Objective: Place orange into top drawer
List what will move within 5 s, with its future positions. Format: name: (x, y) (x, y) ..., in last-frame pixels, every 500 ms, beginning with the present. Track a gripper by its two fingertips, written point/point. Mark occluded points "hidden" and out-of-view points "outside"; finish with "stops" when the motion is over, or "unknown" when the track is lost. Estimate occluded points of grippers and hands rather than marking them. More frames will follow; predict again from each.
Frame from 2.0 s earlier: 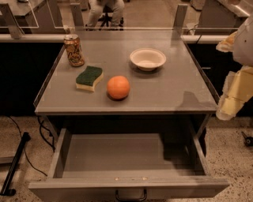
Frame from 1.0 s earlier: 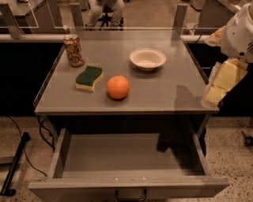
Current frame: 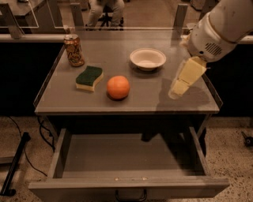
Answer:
robot gripper with yellow fingers: (173, 97)/(180, 43) (160, 97)/(172, 46) (144, 99)/(160, 52) (132, 100)/(148, 56) (122, 101)/(137, 60) (120, 104)/(135, 63) (118, 105)/(133, 65) (114, 105)/(130, 65) (110, 105)/(126, 66) (110, 102)/(124, 70) (111, 100)/(121, 73)

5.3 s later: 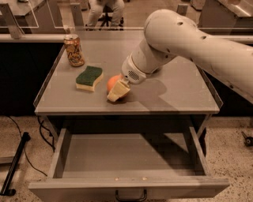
orange: (118, 87) (119, 85) (120, 80) (126, 86) (127, 89) (128, 92) (134, 106) (138, 129) (139, 142) (138, 148) (137, 151)
robot gripper with yellow fingers: (111, 99)/(120, 76) (111, 98)/(120, 74) (112, 95)/(122, 68) (120, 102)/(127, 72) (122, 105)/(128, 74) (123, 110)/(129, 77) (127, 126)/(134, 90) (131, 148)/(136, 113) (132, 161)/(137, 127) (131, 166)/(136, 134) (130, 167)/(135, 138)

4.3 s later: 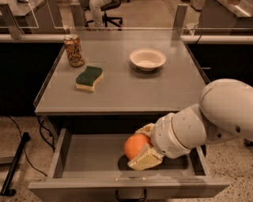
orange: (138, 147) (137, 150) (136, 153) (133, 151) (129, 150) (126, 149) (125, 150) (125, 151) (124, 151) (124, 152) (123, 153)
robot gripper with yellow fingers: (132, 166)/(136, 133) (131, 167)/(135, 136) (130, 168)/(134, 140) (126, 166)/(131, 139) (123, 164)/(128, 138) (119, 163)/(124, 138) (119, 164)/(124, 139) (119, 165)/(124, 140) (119, 165)/(124, 140) (119, 168)/(125, 137) (120, 178)/(129, 129)

